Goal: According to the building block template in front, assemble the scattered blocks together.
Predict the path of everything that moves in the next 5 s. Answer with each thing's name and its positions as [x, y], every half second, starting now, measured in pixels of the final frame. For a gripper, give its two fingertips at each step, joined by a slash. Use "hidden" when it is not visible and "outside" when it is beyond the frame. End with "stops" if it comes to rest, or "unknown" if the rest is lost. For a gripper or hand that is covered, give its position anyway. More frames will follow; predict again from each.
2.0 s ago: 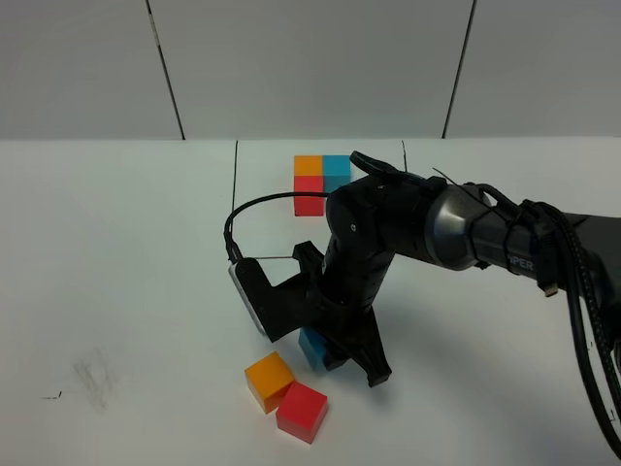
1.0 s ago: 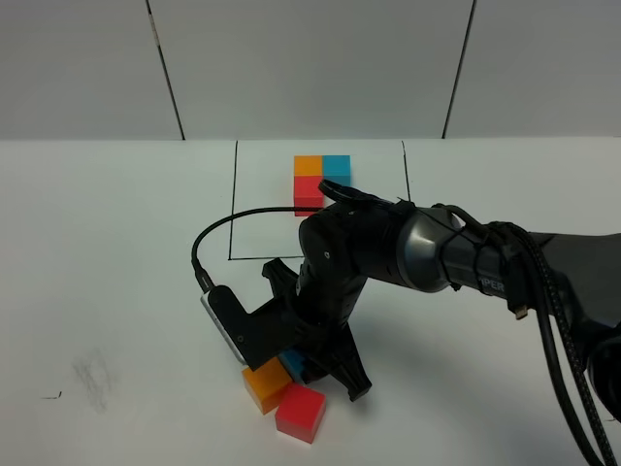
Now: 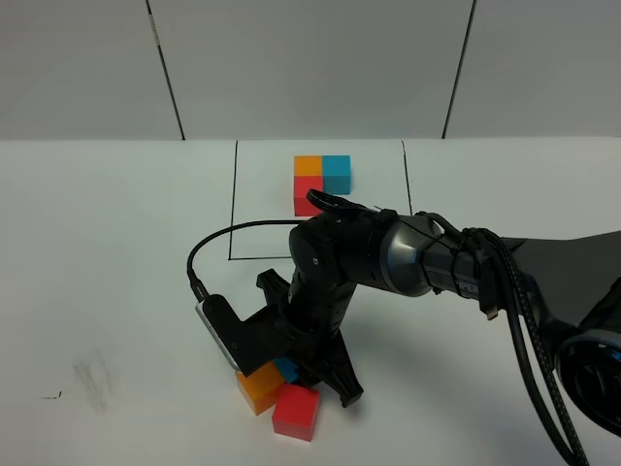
blue cube: [291, 367] [290, 368] [289, 362] [290, 363] hidden hidden [300, 383] stops
red cube: [296, 412] [292, 414] [289, 414] [286, 415] [266, 424] stops
black robot gripper: [303, 382]/[280, 352] [309, 385]/[286, 354] [313, 378]/[294, 346] [313, 392]/[299, 356] [289, 419]/[278, 381] [299, 409]/[291, 371] [309, 403]/[304, 366] [325, 335]/[329, 302] [366, 292]/[379, 265] [411, 381]/[434, 353] [430, 459]/[462, 430]

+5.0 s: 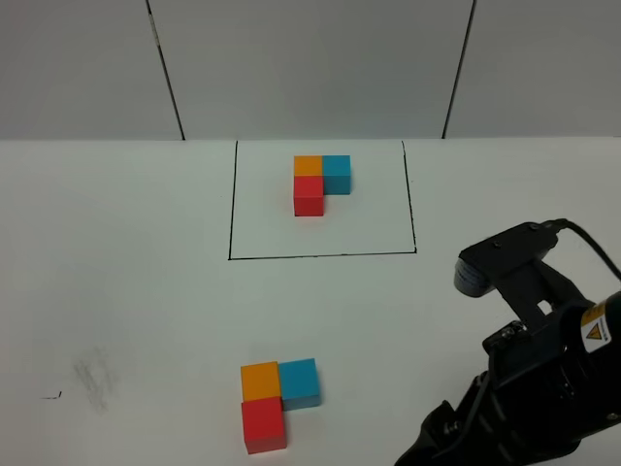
black robot gripper: [430, 458]/[462, 429] [428, 464]/[461, 443] [416, 464]/[453, 449] [361, 462]/[400, 443] [308, 418]/[347, 400] [340, 427]/[382, 412] [319, 438]/[361, 423] [295, 449]/[339, 433] [273, 448]/[318, 432] [254, 427]/[301, 412] [231, 388]/[306, 377]

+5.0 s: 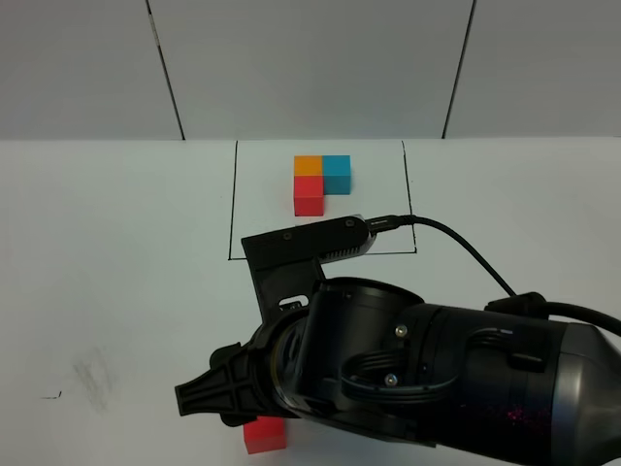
black robot gripper: [231, 388]/[306, 377] [234, 393]/[308, 381] [226, 404]/[304, 391] [219, 415]/[299, 400] [229, 411]/[305, 394] [235, 407]/[308, 390] [225, 404]/[301, 389] [224, 408]/[299, 393] [224, 419]/[299, 402] [226, 437]/[300, 417] [224, 444]/[297, 423]

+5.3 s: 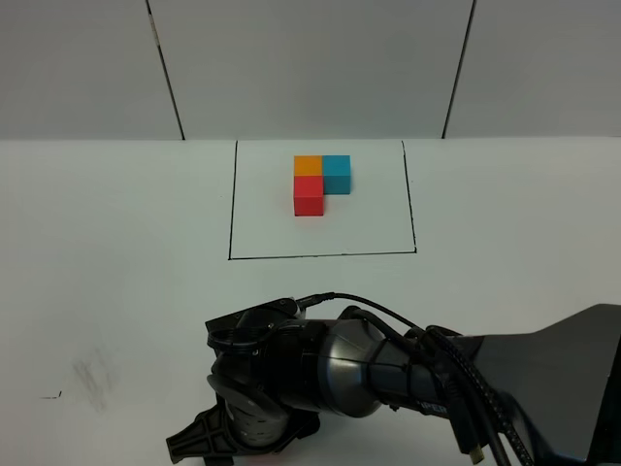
red cube: hidden [260, 424] [255, 420] [254, 409] [278, 385] [290, 350] [302, 325] [315, 323] [318, 333] [312, 330] [310, 329]
black robot gripper: [220, 443]/[294, 422] [223, 437]/[294, 418] [231, 430]/[278, 414] [231, 418]/[277, 404] [256, 390]/[300, 382] [269, 353]/[311, 348] [282, 327]/[323, 323] [295, 324]/[336, 321] [297, 334]/[338, 331] [292, 332]/[333, 328] [289, 331]/[332, 327]

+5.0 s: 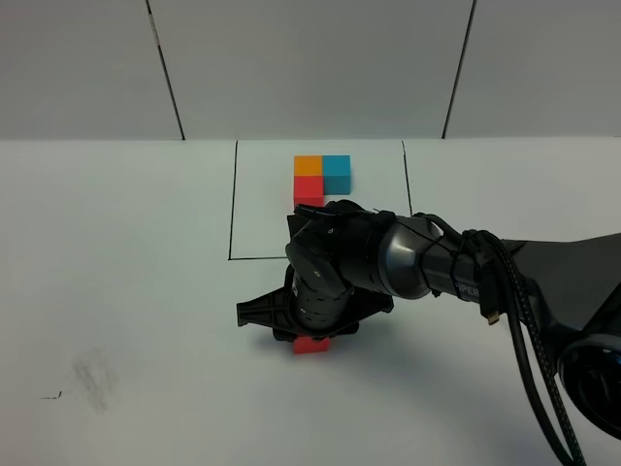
black robot gripper: [290, 331]/[331, 327] [277, 332]/[346, 326] [272, 318]/[363, 309] [295, 256]/[385, 244] [312, 209]/[403, 194] outside outside outside outside outside outside

